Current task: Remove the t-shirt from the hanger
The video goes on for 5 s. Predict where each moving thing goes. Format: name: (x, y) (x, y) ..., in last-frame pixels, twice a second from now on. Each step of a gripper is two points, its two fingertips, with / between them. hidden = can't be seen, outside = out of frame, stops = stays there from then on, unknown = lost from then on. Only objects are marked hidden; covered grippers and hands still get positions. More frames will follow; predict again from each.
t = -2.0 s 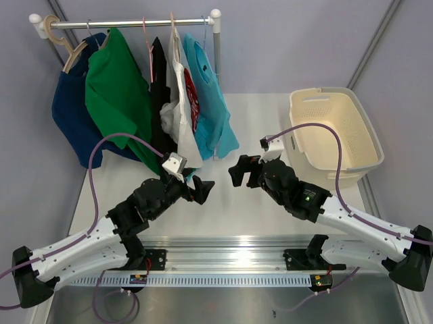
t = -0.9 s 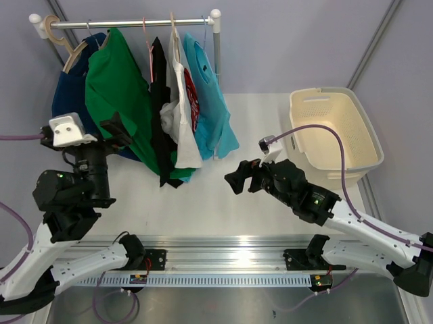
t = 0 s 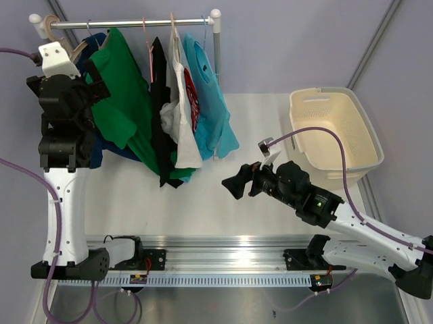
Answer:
green t-shirt: (124, 100) (124, 100) (126, 100) (129, 100) (129, 99) (129, 99) (125, 104) (120, 120) (114, 147) (117, 162) (151, 183)
grey-brown hanger with metal hook: (103, 55) (103, 55) (104, 55) (105, 56) (104, 52) (104, 50) (100, 58) (90, 82) (84, 111) (91, 127) (150, 155)
robot's left gripper: (60, 88)/(94, 77) (81, 89)/(107, 83) (95, 89)/(111, 86) (103, 80)/(104, 80) (100, 75)/(101, 75) (100, 72)/(100, 72) (96, 78)/(97, 78) (88, 112)/(89, 112) (75, 157)/(76, 157) (73, 174)/(74, 174) (120, 197)/(120, 198)
robot's right gripper: (223, 181)/(241, 173) (222, 183)/(240, 174) (222, 184)/(239, 175) (221, 184)/(239, 175) (220, 185)/(238, 176) (220, 185)/(238, 176) (222, 184)/(239, 175) (224, 183)/(241, 173) (237, 182)/(255, 172) (251, 183)/(269, 174) (260, 179)/(278, 172)

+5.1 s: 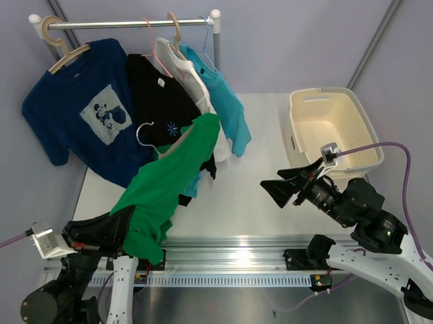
green t-shirt: (160, 188) (173, 190) (174, 189) (174, 191) (175, 192) (195, 194) (234, 197) (294, 201) (263, 208) (253, 202) (260, 196)
grey-brown hanger with metal hook: (166, 162) (181, 168) (190, 163) (194, 160) (202, 161) (249, 162) (290, 157) (323, 146) (278, 150) (271, 147) (299, 147)
robot's left gripper: (131, 202)/(131, 202) (145, 198)/(146, 198) (154, 185)/(155, 185) (156, 186)/(156, 186) (157, 181)/(159, 182) (141, 153)/(157, 163) (180, 143)/(194, 153) (198, 160)/(209, 180) (201, 175)/(207, 198) (207, 191)/(207, 191) (199, 182)/(199, 182)
robot's right gripper: (261, 181)/(277, 171) (242, 166)/(255, 153) (209, 151)/(225, 141) (179, 151)/(192, 144) (192, 152)/(192, 152) (239, 152)/(239, 152) (284, 147)/(284, 147) (320, 121)/(320, 121) (260, 136)/(260, 136) (262, 131)/(262, 131) (295, 129)/(295, 129)

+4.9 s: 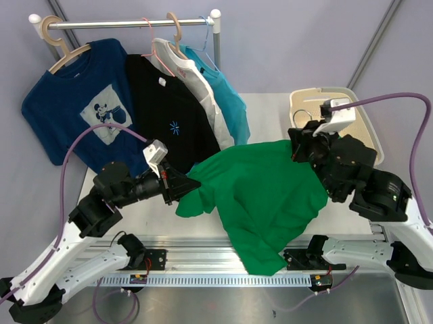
green t-shirt: (260, 196) (259, 194) (257, 196) (262, 200) (257, 199) (258, 198) (256, 198) (259, 200) (259, 206) (261, 209) (267, 220)
grey-brown hanger with metal hook: (298, 146) (309, 149) (303, 154) (283, 157) (268, 158) (270, 159) (268, 161) (293, 156) (304, 152) (271, 160) (252, 189)
robot's left gripper: (200, 182)/(200, 183) (186, 179)/(186, 180) (169, 184)/(170, 185) (189, 175)/(202, 191) (208, 179)/(214, 185) (201, 169)/(214, 179) (212, 169)/(213, 170) (196, 172)/(196, 172) (189, 176)/(189, 176) (193, 175)/(210, 186) (165, 167)/(178, 195)
robot's right gripper: (292, 128)/(292, 128) (308, 131)/(308, 131) (305, 135)/(305, 135) (275, 142)/(275, 142) (264, 143)/(264, 143) (269, 144)/(269, 144) (264, 149)/(264, 149) (292, 137)/(292, 137) (307, 133)/(307, 133) (264, 137)/(264, 137) (244, 174)/(244, 174)

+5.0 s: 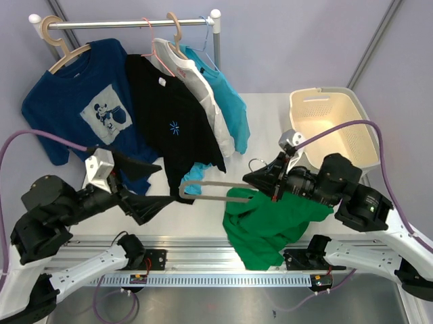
green t-shirt: (267, 221) (265, 223) (263, 225) (263, 224) (263, 223) (263, 223) (253, 217) (240, 209) (234, 207) (231, 206) (232, 202)
grey-brown hanger with metal hook: (250, 192) (239, 203) (238, 204) (236, 201) (234, 196) (229, 194) (211, 191) (190, 187) (178, 187) (172, 189) (165, 190)
robot's left gripper: (163, 168)/(176, 196) (204, 182)/(211, 200) (203, 188)/(209, 207) (202, 185)/(210, 202) (205, 198)/(207, 202) (203, 199)/(203, 200) (185, 200)/(185, 200) (161, 199)/(161, 199) (152, 203)/(152, 204) (148, 205)/(148, 206) (138, 207)/(139, 208)
robot's right gripper: (243, 176)/(243, 176) (228, 190)/(228, 190) (226, 190)/(226, 190) (226, 186)/(226, 186) (228, 180)/(228, 180) (223, 187)/(230, 176) (248, 187)/(262, 166) (246, 196)/(258, 186) (248, 186)/(248, 186) (229, 203)/(243, 186) (253, 172)/(253, 172)

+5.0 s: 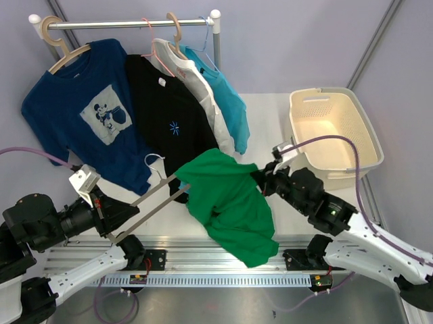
green t-shirt: (231, 204) (259, 186) (284, 189) (276, 197) stops
grey-brown hanger with metal hook: (166, 190) (149, 182) (128, 169) (119, 149) (139, 134) (172, 172) (184, 194) (183, 198) (170, 190) (126, 144) (111, 79)
robot's left gripper: (138, 207)/(139, 208) (125, 203)/(125, 203) (110, 191)/(110, 191) (106, 171)/(106, 171) (128, 153)/(129, 154) (151, 191)/(151, 191) (154, 209)/(154, 210) (154, 213)/(155, 213) (147, 203)/(147, 204) (112, 169)/(113, 169) (109, 109)/(110, 109)
robot's right gripper: (253, 172)/(253, 172) (303, 147)/(303, 147) (285, 152)/(285, 152) (258, 166)/(281, 164) (254, 186)/(271, 178) (203, 179)/(203, 177) (167, 165)/(168, 162) (174, 168)/(175, 164) (208, 179)/(211, 170) (291, 202)/(297, 180) (288, 220)/(293, 193)

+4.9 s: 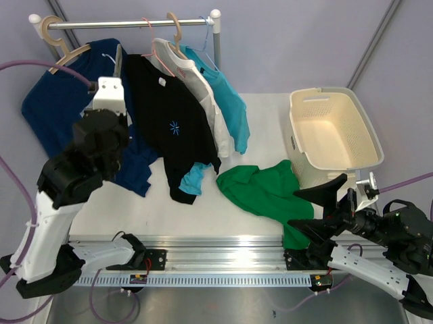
green t-shirt: (273, 197) (273, 197) (273, 197) (273, 197) (273, 197) (273, 197) (273, 197) (273, 197) (273, 197) (267, 190) (268, 138)
grey-brown hanger with metal hook: (117, 88) (114, 69) (122, 61) (125, 57) (120, 57) (118, 55) (114, 59) stops
robot's left gripper: (113, 116)/(114, 116) (115, 88)/(116, 88) (112, 76)/(112, 76) (116, 68)/(116, 68) (112, 69)/(112, 69) (97, 86)/(122, 78) (99, 137)/(122, 123) (126, 172)/(145, 162) (169, 184)/(189, 183) (189, 184)/(208, 190) (193, 192)/(211, 198)
robot's right gripper: (288, 218)/(293, 192) (285, 225)/(289, 199) (296, 236)/(295, 206) (297, 243)/(293, 212) (291, 242)/(289, 212) (289, 236)/(289, 208) (279, 186)/(297, 177) (259, 164)/(285, 164) (255, 179)/(276, 182) (258, 179)/(258, 179) (286, 110)/(286, 110)

